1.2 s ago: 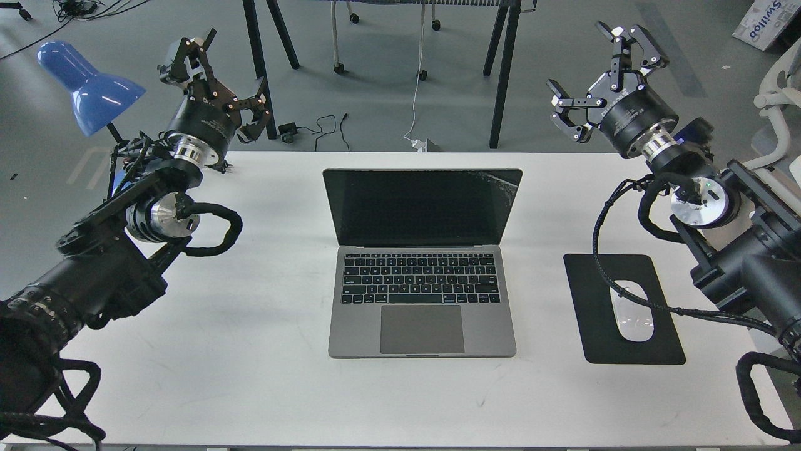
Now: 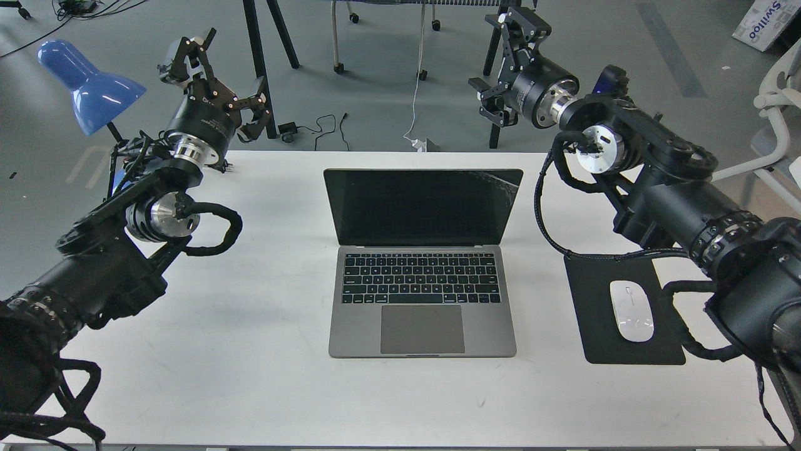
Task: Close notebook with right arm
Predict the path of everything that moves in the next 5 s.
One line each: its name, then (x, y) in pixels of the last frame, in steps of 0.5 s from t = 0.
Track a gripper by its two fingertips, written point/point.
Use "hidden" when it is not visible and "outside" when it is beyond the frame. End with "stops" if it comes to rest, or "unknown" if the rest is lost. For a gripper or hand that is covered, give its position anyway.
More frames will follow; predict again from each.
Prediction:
grey laptop: (423, 262) (423, 262) (423, 262) (423, 265) (423, 276) (423, 293) (423, 299) stops
robot's right gripper: (493, 14)/(476, 73) (470, 50)/(464, 104) (448, 73)/(454, 124) (418, 99)/(433, 147) (403, 126)/(422, 171) (383, 175)/(409, 215) (372, 220)/(405, 252) (376, 253)/(410, 281) (394, 290)/(430, 314) (397, 289)/(432, 314) (406, 131)/(425, 174)

